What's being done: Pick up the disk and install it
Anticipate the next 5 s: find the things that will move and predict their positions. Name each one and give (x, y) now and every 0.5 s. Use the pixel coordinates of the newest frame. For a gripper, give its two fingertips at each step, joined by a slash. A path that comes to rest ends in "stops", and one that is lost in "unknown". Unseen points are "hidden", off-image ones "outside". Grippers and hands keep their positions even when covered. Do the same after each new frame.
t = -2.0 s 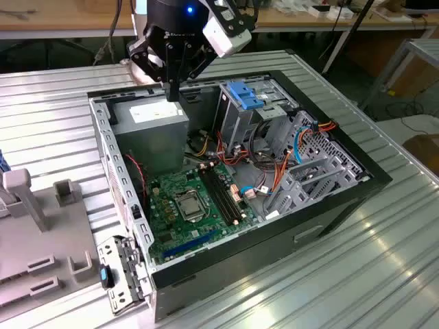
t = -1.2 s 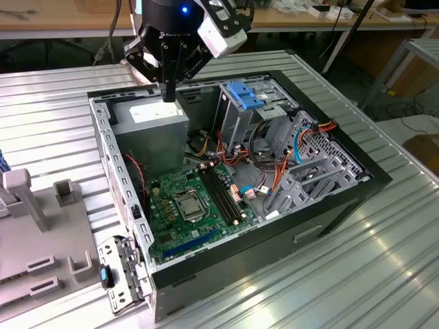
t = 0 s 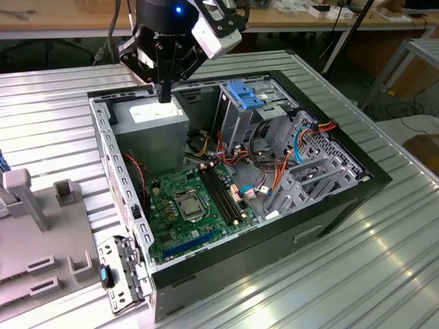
gripper: (167, 100)/(167, 101) (164, 101)/(164, 101) (161, 101)/(161, 102) (159, 102)/(158, 102) (156, 102)/(155, 102) (152, 103)/(152, 103) (148, 104)/(148, 104) (142, 105)/(141, 105) (136, 105)/(136, 105) (129, 105)/(129, 105) (121, 104)/(121, 105)

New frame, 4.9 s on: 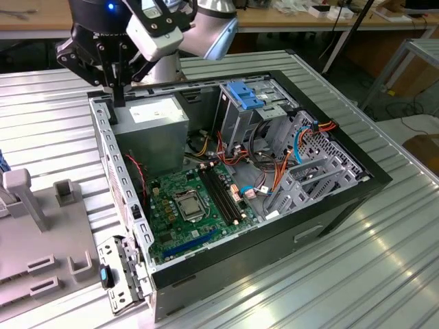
gripper: (122, 105)/(122, 105) (113, 105)/(112, 105) (98, 106)/(98, 106) (90, 107)/(90, 107) (82, 108)/(81, 108) (71, 108)/(70, 109) (51, 110)/(50, 110) (34, 112)/(33, 112) (7, 115)/(6, 115) outside outside

